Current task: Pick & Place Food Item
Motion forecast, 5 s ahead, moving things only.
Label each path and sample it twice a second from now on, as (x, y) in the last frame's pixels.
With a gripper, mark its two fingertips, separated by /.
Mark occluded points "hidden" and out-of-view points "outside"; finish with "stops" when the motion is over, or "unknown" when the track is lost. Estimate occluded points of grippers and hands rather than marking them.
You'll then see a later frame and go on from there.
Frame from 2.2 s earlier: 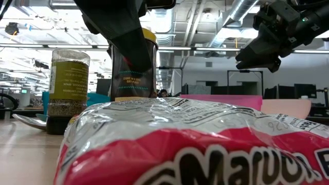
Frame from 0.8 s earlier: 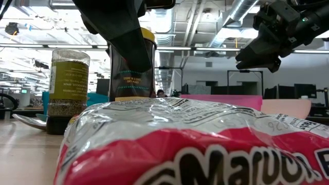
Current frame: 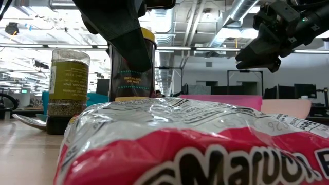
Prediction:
dark canister with yellow lid: (132, 80) (132, 80) (131, 76) (130, 68) (141, 31) (147, 32) (147, 46) (131, 40) (123, 44) (115, 53) (105, 67)
robot's left gripper: (149, 86)/(145, 72) (149, 86)/(145, 72) (149, 87)/(145, 72) (150, 76)/(145, 58) (156, 32)/(154, 11) (159, 35)/(159, 22) (152, 48)/(156, 42) (133, 41)/(138, 36) (122, 47)/(128, 43) (115, 52)/(122, 50) (106, 68)/(112, 67)

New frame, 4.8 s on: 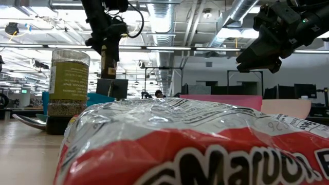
dark canister with yellow lid: (109, 62) (100, 76) (93, 88) (91, 92) (91, 95) (94, 96) (98, 98) (100, 99) stops
robot's left gripper: (110, 63)/(117, 61) (100, 76)/(107, 76) (92, 87)/(98, 88) (91, 93)/(98, 93) (91, 97)/(98, 98) (98, 96)/(105, 95) (100, 96)/(107, 94) (102, 95)/(109, 93) (102, 95)/(110, 93) (102, 95)/(111, 93) (103, 84)/(111, 81)

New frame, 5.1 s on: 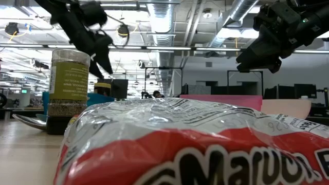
robot's left gripper: (103, 78)/(111, 73) (107, 54)/(112, 44) (106, 44)/(107, 28) (100, 23)/outside (111, 3)/outside (100, 25)/outside (87, 19)/outside outside outside (150, 7)/outside (140, 32)/(143, 11)

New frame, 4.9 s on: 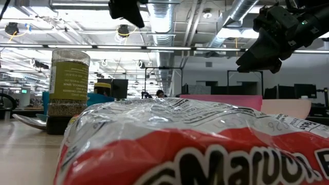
robot's left gripper: (142, 27)/(145, 6) (125, 50)/(127, 33) (102, 53)/(99, 40) (103, 53)/(100, 39) (93, 51)/(87, 27) (93, 48)/(83, 27) (93, 52)/(80, 32) (80, 69)/(64, 56) (90, 71)/(76, 58) (85, 88)/(71, 77) (82, 102)/(70, 97)

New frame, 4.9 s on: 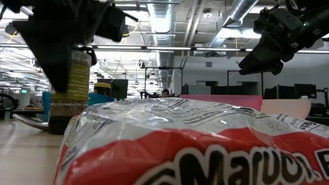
spice jar with green label: (70, 92) (70, 92) (70, 92) (70, 92) (70, 92) (72, 84) (82, 63) (122, 12) (141, 18) (155, 30) (155, 25)
robot's left gripper: (81, 100)/(67, 94) (83, 101)/(71, 96) (84, 101)/(73, 95) (83, 100)/(74, 95) (82, 100)/(75, 95) (82, 100)/(75, 95) (91, 70)/(85, 59) (132, 18)/(131, 6) (147, 20)/(150, 15) (157, 28)/(161, 22) (155, 22)/(157, 14)
robot's right gripper: (239, 67)/(240, 73) (239, 67)/(240, 73) (239, 67)/(240, 73) (239, 67)/(240, 73) (239, 67)/(240, 73) (239, 67)/(240, 73) (239, 67)/(240, 73) (239, 67)/(240, 73) (239, 67)/(240, 73) (238, 66)/(240, 73) (225, 57)/(228, 67)

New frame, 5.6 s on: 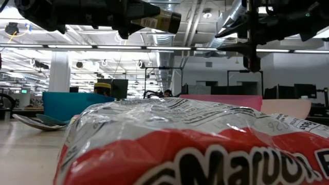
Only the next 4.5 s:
spice jar with green label: (156, 19) (156, 15) (156, 12) (156, 11) (156, 12) stops
robot's left gripper: (158, 18)/(159, 11) (158, 11)/(159, 3) (157, 10)/(158, 2) (158, 10)/(158, 2) (158, 10)/(158, 3) (158, 12)/(159, 4) (158, 13)/(159, 6) stops
robot's right gripper: (215, 39)/(216, 49) (213, 19)/(213, 30) (207, 16)/(206, 37) (187, 14)/(182, 37) (181, 6)/(174, 30) (179, 5)/(173, 29) (161, 1)/(158, 27) outside/(157, 26) (159, 6)/(157, 25) (159, 7)/(157, 26)

